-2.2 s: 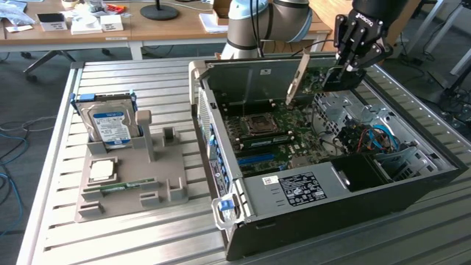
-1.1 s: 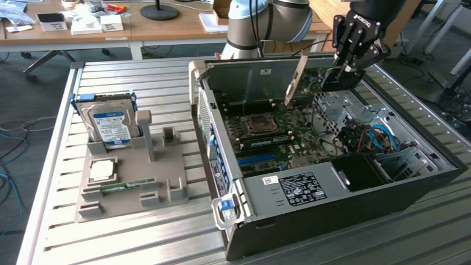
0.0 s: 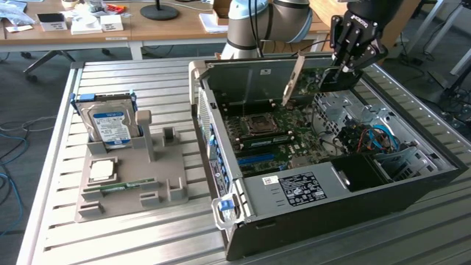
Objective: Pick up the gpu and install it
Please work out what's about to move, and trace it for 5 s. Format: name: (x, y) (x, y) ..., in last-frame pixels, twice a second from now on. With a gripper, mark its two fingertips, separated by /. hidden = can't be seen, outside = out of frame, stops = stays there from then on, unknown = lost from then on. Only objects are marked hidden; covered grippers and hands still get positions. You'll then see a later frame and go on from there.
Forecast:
green graphics card with black heatsink: (324, 80) (324, 80) (323, 80) (321, 81) (319, 81) (315, 82) (311, 83) (307, 85) (305, 89) (303, 91) (301, 93)
gripper: (335, 72)/(339, 77) (334, 72)/(339, 77) (334, 72)/(339, 77) (334, 72)/(338, 78) (330, 73)/(334, 78) (326, 73)/(330, 79) (321, 74)/(325, 80) (318, 77)/(322, 83) (316, 81)/(320, 86) (314, 84)/(318, 89) (313, 86)/(316, 91)

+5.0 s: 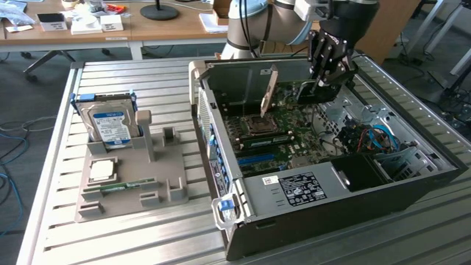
green graphics card with black heatsink: (301, 93) (299, 96) (297, 98) (297, 101) (297, 103) (294, 106) (293, 109) (291, 111) (289, 113) stops
gripper: (313, 86)/(316, 91) (310, 89)/(313, 94) (309, 90)/(312, 96) (309, 92)/(313, 98) (308, 96)/(312, 102) (307, 99)/(310, 105) (305, 102)/(308, 108) (303, 105)/(306, 110) (301, 106)/(304, 112) stops

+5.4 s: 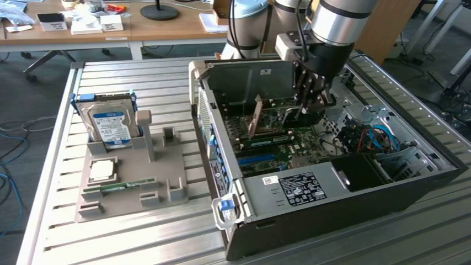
green graphics card with black heatsink: (285, 119) (283, 120) (282, 121) (280, 123) (278, 126) (276, 128) (275, 130) (273, 132) (271, 133) stops
gripper: (298, 112)/(301, 117) (296, 114)/(299, 120) (296, 115)/(299, 121) (293, 116)/(296, 121) (291, 119)/(294, 125) (289, 122)/(292, 128) (287, 123)/(290, 129) (285, 126)/(288, 132) (284, 126)/(286, 132) (282, 128)/(285, 133) (281, 130)/(284, 135)

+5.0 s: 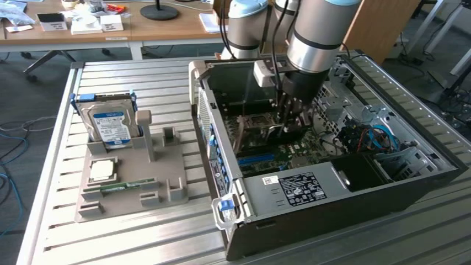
green graphics card with black heatsink: (269, 135) (268, 136) (267, 137) (266, 138) (265, 139) (264, 140) (264, 140) (263, 141) stops
gripper: (281, 130)/(284, 135) (280, 130)/(283, 136) (278, 131)/(281, 137) (277, 133)/(280, 139) (277, 133)/(279, 139) (275, 134)/(277, 140) (274, 134)/(277, 141) (273, 135)/(276, 141) stops

